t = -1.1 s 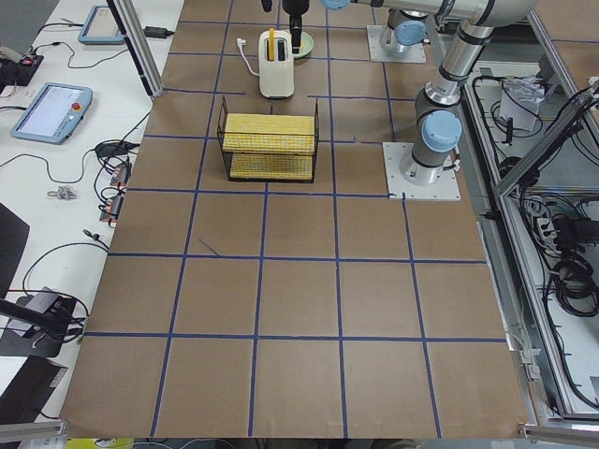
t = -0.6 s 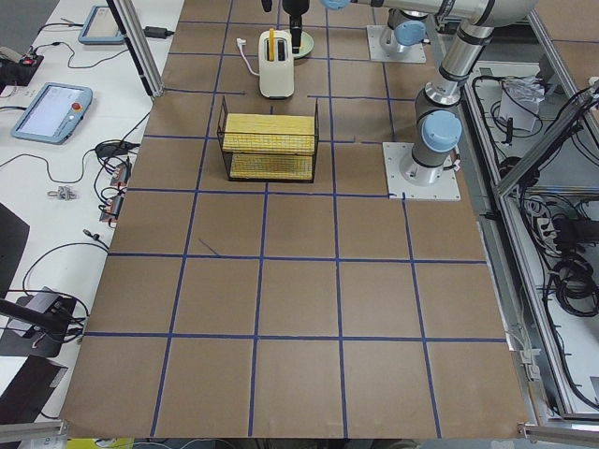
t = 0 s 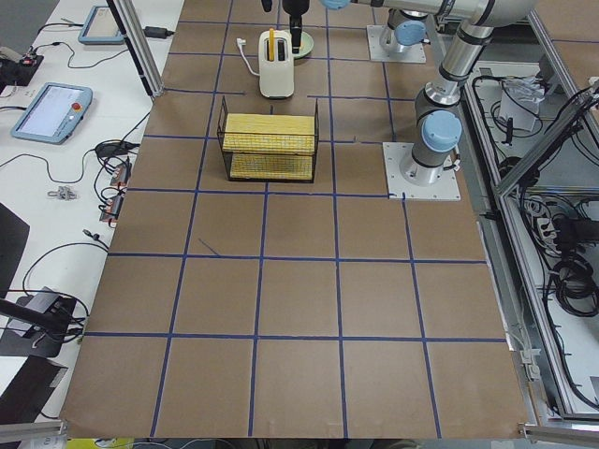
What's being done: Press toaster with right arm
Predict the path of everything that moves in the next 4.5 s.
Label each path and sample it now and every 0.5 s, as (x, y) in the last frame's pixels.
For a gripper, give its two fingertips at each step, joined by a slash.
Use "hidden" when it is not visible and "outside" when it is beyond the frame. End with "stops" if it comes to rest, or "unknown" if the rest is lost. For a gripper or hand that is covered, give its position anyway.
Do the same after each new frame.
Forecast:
left gripper: (267, 11)/(269, 11) (267, 11)/(269, 11) (267, 11)/(269, 11) (267, 13)/(269, 13) (269, 20)/(271, 20) (272, 27)/(274, 27) (272, 32)/(274, 32) (272, 37)/(274, 37) (271, 38)/(273, 38) (270, 20)/(271, 20)

